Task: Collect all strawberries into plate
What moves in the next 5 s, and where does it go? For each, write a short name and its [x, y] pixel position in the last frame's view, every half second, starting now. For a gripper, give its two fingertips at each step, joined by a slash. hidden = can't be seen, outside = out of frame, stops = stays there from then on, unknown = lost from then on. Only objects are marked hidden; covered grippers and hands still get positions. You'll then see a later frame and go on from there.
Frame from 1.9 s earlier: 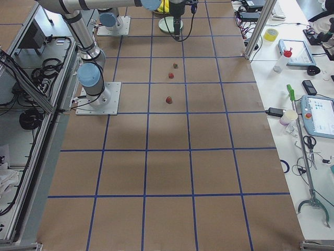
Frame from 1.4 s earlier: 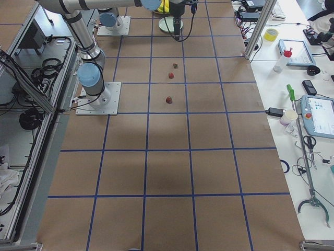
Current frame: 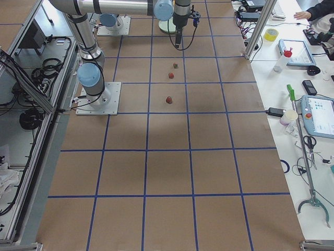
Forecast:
small dark strawberry: [175, 65] [175, 65] [175, 65] [175, 65] [175, 65] [174, 59] [172, 51] [170, 46] [171, 48] hidden hidden
robot's right gripper: [177, 38]/[177, 48] [180, 49]/[178, 59] [177, 58]/[176, 67] [176, 62]/[175, 69] [176, 64]/[175, 67] [176, 56]/[175, 59] [171, 45]/[170, 49] [173, 43]/[171, 48] [179, 43]/[177, 51] [177, 59]/[176, 68] [173, 70]/[171, 78]

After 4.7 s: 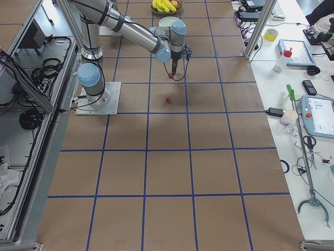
bright red strawberry: [171, 75] [170, 70] [170, 64] [169, 58] [168, 55] [167, 52] [166, 50] [166, 50] hidden hidden hidden
robot's right gripper: [175, 65]/[174, 74] [172, 71]/[170, 79] [172, 74]/[171, 77] [171, 58]/[170, 61] [167, 47]/[166, 50] [167, 45]/[165, 51] [171, 42]/[167, 51] [175, 55]/[173, 63] [174, 73]/[173, 82] [169, 86]/[169, 95] [165, 92]/[165, 101]

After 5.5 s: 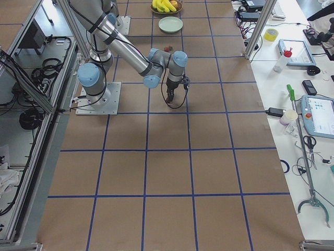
large dark red strawberry: [169, 100] [169, 99] [171, 93] [175, 84] [175, 62] [175, 39] [173, 41] [171, 43] [173, 44] [178, 45] [179, 45]
robot's left gripper: outside outside outside outside outside outside outside outside outside/[172, 1] stops
robot's right gripper: [168, 93]/[168, 102] [169, 95]/[169, 102] [169, 97]/[169, 101] [175, 84]/[175, 87] [177, 56]/[177, 59] [176, 37]/[175, 40] [170, 38]/[169, 41] [170, 39]/[169, 43] [171, 39]/[169, 46] [172, 38]/[170, 45] [179, 37]/[177, 45]

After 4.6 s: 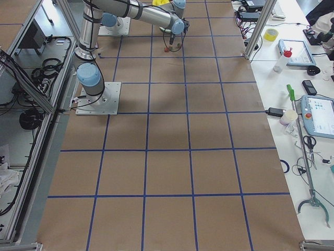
large dark red strawberry: [179, 45] [179, 45] [179, 45] [179, 45] [179, 45] [179, 45] [181, 44] [182, 42] [184, 26] hidden hidden
robot's left gripper: outside/[172, 2] outside/[174, 3] [178, 9]/[180, 15] [180, 25]/[182, 31] [180, 33]/[182, 39] [180, 39]/[183, 45] [180, 43]/[182, 47] [182, 42]/[183, 45] [187, 25]/[188, 27] [182, 13]/[182, 15] [173, 16]/[173, 18]
robot's right gripper: [173, 37]/[171, 44] [179, 38]/[178, 46] [181, 37]/[181, 47] [183, 26]/[184, 36] [182, 25]/[182, 35] [180, 24]/[180, 34] [180, 24]/[180, 34] [178, 22]/[178, 32] stops

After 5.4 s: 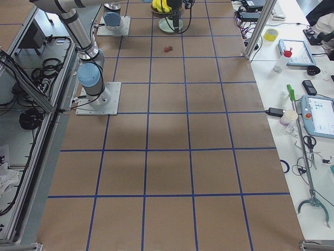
small dark strawberry: [171, 48] [171, 48] [171, 48] [171, 48] [171, 48] [171, 48] [171, 48] [172, 46] [177, 41] [181, 37] hidden
robot's left gripper: [170, 18]/[170, 20] [172, 15]/[172, 20] [178, 17]/[180, 24] [176, 30]/[179, 36] [172, 38]/[176, 43] [170, 42]/[173, 47] [169, 44]/[172, 49] [169, 47]/[171, 49] [172, 46]/[173, 48] [180, 33]/[182, 35] [179, 16]/[179, 18]

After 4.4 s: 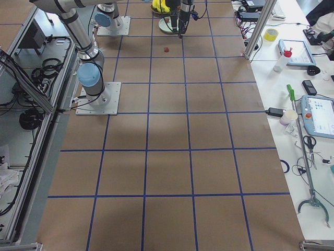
robot's left gripper: [179, 35]/[181, 38] [180, 17]/[180, 20] [172, 16]/[172, 18] [172, 17]/[172, 20] [174, 15]/[175, 20] [177, 25]/[178, 30] [173, 39]/[173, 44] [168, 44]/[168, 49] [167, 46]/[167, 51] [166, 48]/[167, 52] [167, 49]/[167, 51]

